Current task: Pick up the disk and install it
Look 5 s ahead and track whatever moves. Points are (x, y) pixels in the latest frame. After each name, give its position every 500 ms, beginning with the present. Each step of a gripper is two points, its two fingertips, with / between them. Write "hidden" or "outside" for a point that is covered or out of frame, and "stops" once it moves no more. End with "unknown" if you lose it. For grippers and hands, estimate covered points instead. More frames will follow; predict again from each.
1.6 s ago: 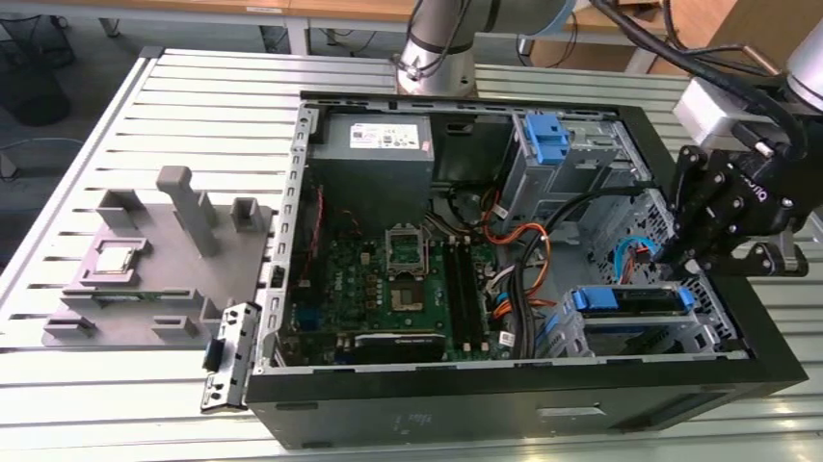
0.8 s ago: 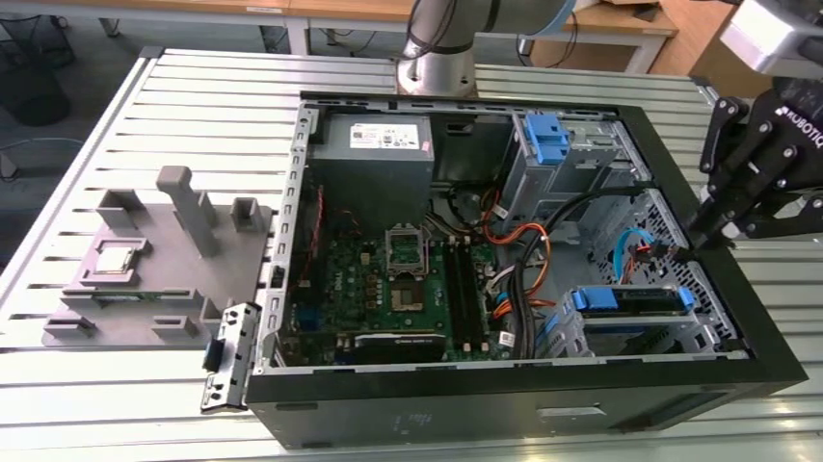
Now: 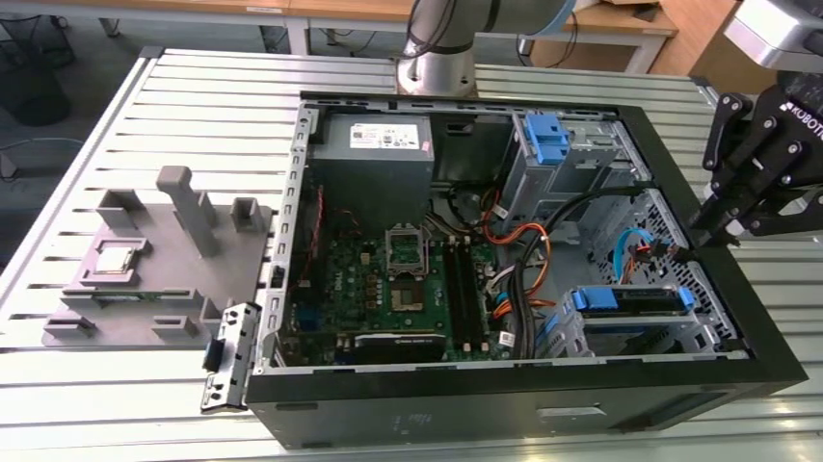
gripper: (698, 227)/(708, 243) (698, 227)/(708, 243) (697, 227)/(707, 243) (689, 229)/(698, 245) (677, 223)/(686, 239) (666, 225)/(675, 240) (660, 229)/(668, 244) (655, 233)/(663, 248) stops

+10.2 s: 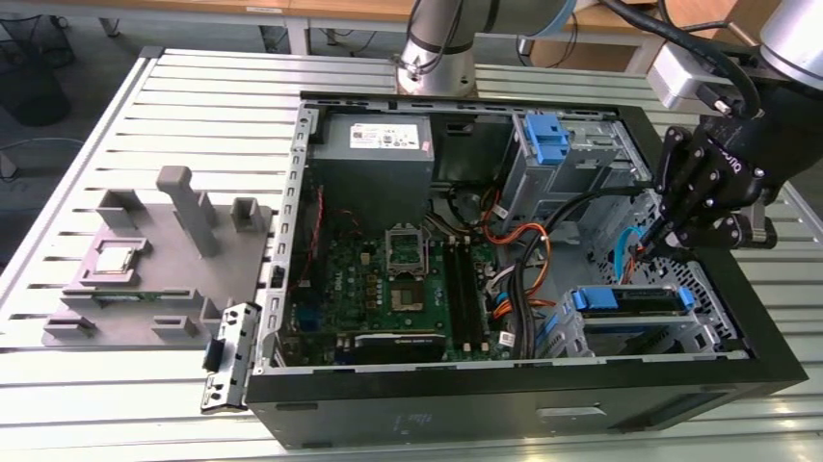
gripper: (651, 246)/(654, 251) (653, 249)/(655, 254) (658, 258)/(660, 263) (659, 264)/(662, 270) (658, 270)/(661, 275) (655, 273)/(658, 278) stops

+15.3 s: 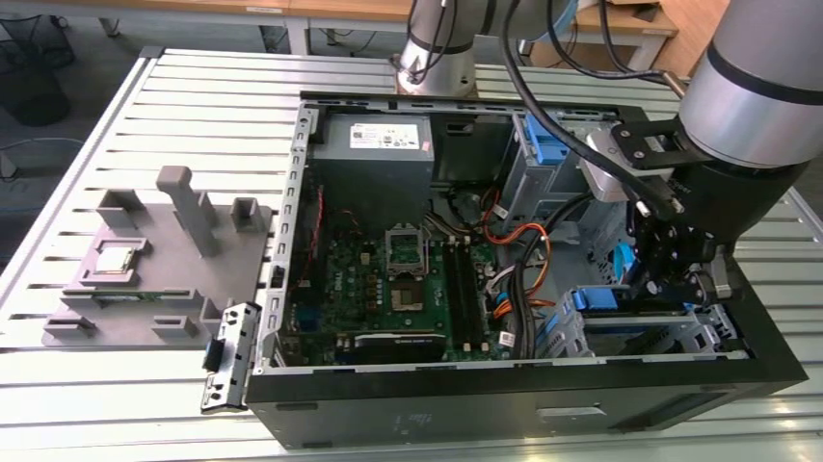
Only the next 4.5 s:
gripper: (636, 282)/(642, 294) (640, 277)/(646, 290) (647, 271)/(653, 284) (652, 265)/(659, 278) (651, 265)/(658, 278) (636, 267)/(643, 281) (620, 269)/(626, 282) (619, 269)/(625, 282) (624, 268)/(630, 281) (636, 267)/(642, 281)

